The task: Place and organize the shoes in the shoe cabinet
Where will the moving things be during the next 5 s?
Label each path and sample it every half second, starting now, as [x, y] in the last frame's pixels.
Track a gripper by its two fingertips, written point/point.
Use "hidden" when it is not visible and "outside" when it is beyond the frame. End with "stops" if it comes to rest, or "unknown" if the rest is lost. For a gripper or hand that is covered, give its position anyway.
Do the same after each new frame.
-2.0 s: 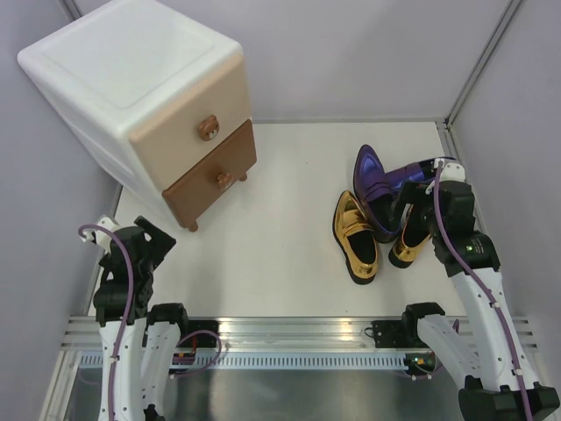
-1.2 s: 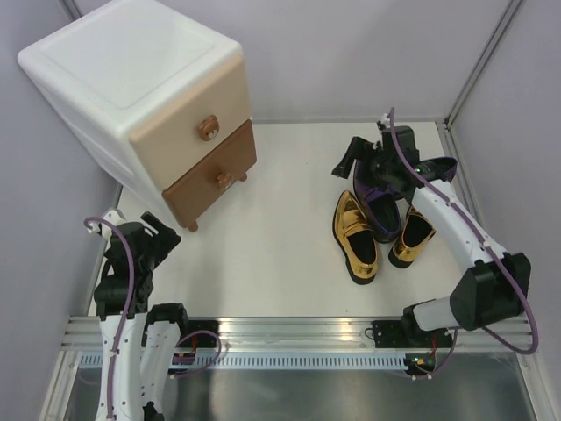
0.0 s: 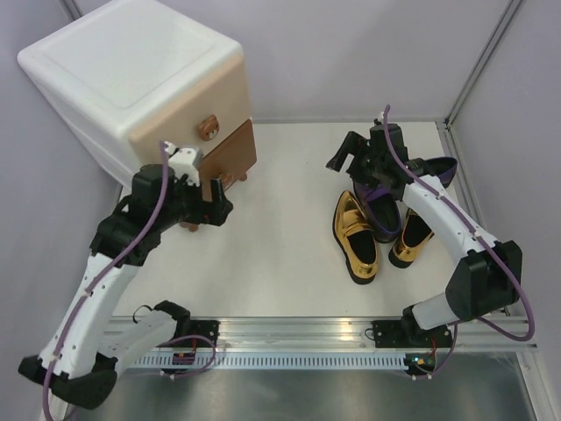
brown-fronted drawer: [209, 173] [209, 173] [209, 173] [209, 173] [209, 173] [212, 176] [225, 184] [231, 188] stops
robot's left gripper: [200, 199]/[231, 205] [224, 171]/[252, 184] [228, 169]/[247, 181] [224, 178]/[239, 188] [225, 179]/[231, 182] [233, 183]/[236, 185] [258, 203]/[261, 205] [268, 181]/[287, 194] [244, 172]/[268, 185] [255, 187]/[266, 193] [259, 189]/[270, 195]
robot's right gripper: [329, 166]/[353, 178] [344, 167]/[369, 179] [349, 171]/[374, 183] [349, 177]/[373, 188] [346, 182]/[371, 193] [346, 182]/[371, 193] [347, 182]/[372, 193] [349, 182]/[374, 193] [350, 182]/[375, 193] [352, 181]/[377, 192] [355, 179]/[381, 190]

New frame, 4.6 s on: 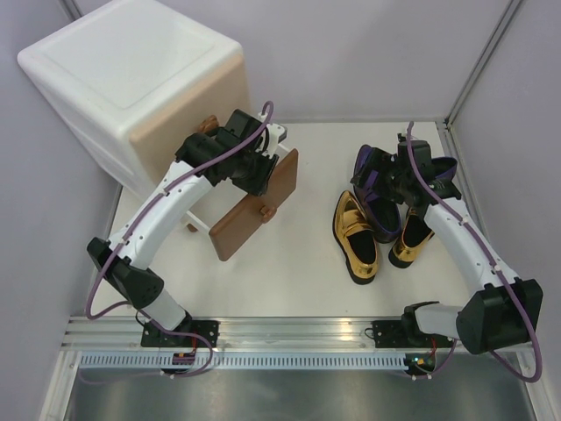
white shoe cabinet: [137, 107] [137, 107] [138, 108] [144, 111] [150, 115] [151, 115] [145, 111] [133, 104] stops
brown-fronted drawer: [233, 189] [234, 189] [246, 197] [256, 204] [261, 208] [261, 208] [257, 206] [247, 200] stops
robot's left gripper: [258, 188]/[266, 193] [260, 189]/[267, 193] [287, 212]/[290, 215] [303, 217]/[306, 219] [306, 221]/[324, 235] [281, 186]/[307, 200] [239, 164]/[266, 175] [222, 152]/[251, 160] [225, 146]/[254, 153] [224, 144]/[253, 150] [224, 140]/[256, 145]
robot's right gripper: [353, 181]/[378, 191] [356, 179]/[381, 190] [358, 179]/[383, 190] [362, 181]/[389, 191] [366, 184]/[394, 193] [366, 180]/[393, 190] [335, 171]/[366, 182] [310, 183]/[341, 194] [303, 184]/[328, 195] [310, 186]/[319, 190] [311, 183]/[334, 193]

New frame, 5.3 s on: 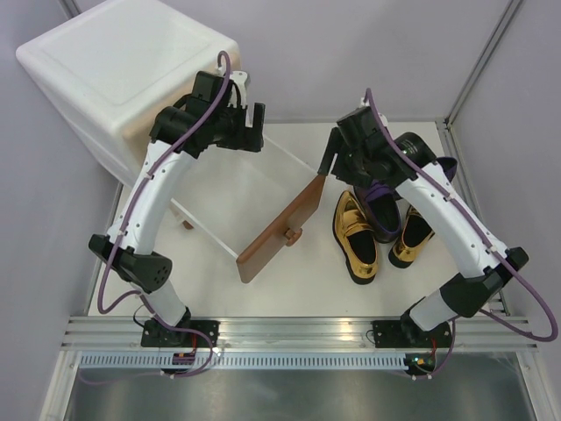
purple loafer: [376, 195] [376, 195] [376, 195] [378, 181] [385, 146] [381, 114] [301, 111] [278, 140] [255, 168] [246, 185] [238, 196]
robot's left gripper: [228, 138]/[260, 143] [235, 133]/[266, 138] [237, 142]/[267, 147] [235, 145]/[265, 151] [235, 145]/[265, 150] [235, 129]/[266, 134] [227, 119]/[259, 124] [211, 117]/[246, 119] [211, 123]/[246, 125] [212, 123]/[246, 125] [210, 126]/[244, 129]
robot's right gripper: [321, 171]/[347, 180] [372, 195]/[392, 200] [388, 206]/[404, 209] [394, 214]/[399, 215] [398, 197]/[398, 197] [391, 145]/[391, 145] [311, 142]/[311, 142] [277, 176]/[277, 176] [270, 190]/[270, 190] [265, 202]/[265, 202] [261, 206]/[261, 206]

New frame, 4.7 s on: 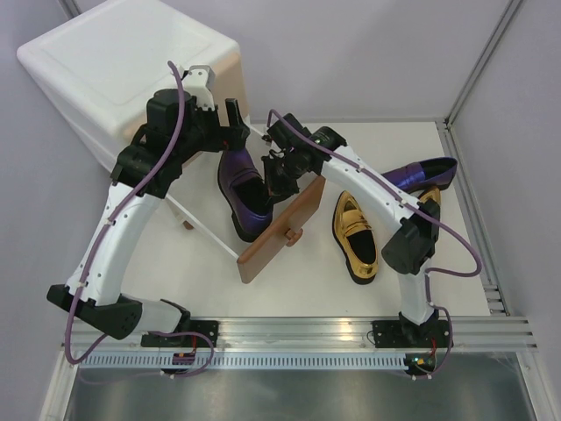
purple loafer: [244, 192] [234, 199] [227, 204] [227, 205] stops
robot's left gripper: [213, 128]/[247, 130] [203, 125]/[238, 127] [199, 125]/[235, 127] [200, 127]/[236, 129] [200, 127]/[235, 130] [200, 129]/[236, 132] [199, 130]/[234, 133] [198, 130]/[233, 132] [197, 128]/[233, 131] [201, 134]/[236, 137] [204, 144]/[238, 147]
robot's right gripper: [263, 205]/[263, 205] [259, 211]/[259, 211] [253, 214]/[253, 214] [250, 214]/[250, 214] [248, 216]/[248, 216] [248, 217]/[248, 217] [248, 216]/[248, 216] [235, 218]/[256, 213] [253, 167]/[278, 161] [356, 137]/[384, 140] [417, 148]/[441, 158]

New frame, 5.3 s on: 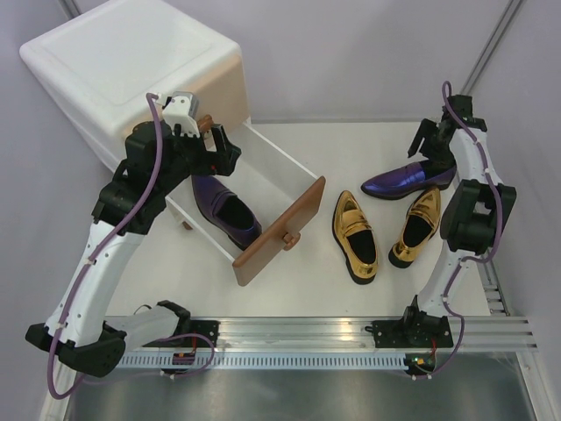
purple loafer: [410, 178] [408, 181] [405, 181] [397, 157] [366, 113] [291, 144] [241, 169] [244, 177] [249, 180] stops
robot's left gripper: [205, 146]/[238, 150] [206, 146]/[239, 150] [208, 147]/[241, 151] [211, 147]/[244, 151] [208, 145]/[241, 148] [187, 132]/[223, 131] [174, 129]/[211, 126] [173, 135]/[210, 131] [172, 137]/[209, 132] stops
robot's right gripper: [409, 157]/[430, 166] [402, 174]/[415, 179] [400, 178]/[400, 178] [391, 148]/[391, 148] [356, 101]/[356, 101] [264, 128]/[264, 128] [238, 159]/[238, 159] [231, 170]/[231, 170] [238, 171]/[238, 171] [242, 163]/[242, 163] [244, 165]/[244, 165]

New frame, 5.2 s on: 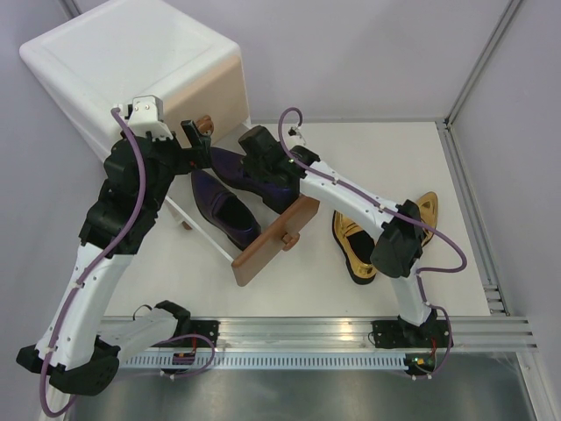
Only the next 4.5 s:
robot's right gripper: [245, 163]/[245, 163] [248, 166]/[248, 167] [250, 167]/[250, 167] [244, 159]/[249, 169] [241, 157]/[251, 174] [246, 166]/[250, 172] [250, 170]/[250, 170] [249, 169]/[249, 169] [240, 163]/[249, 172] [238, 155]/[259, 170]

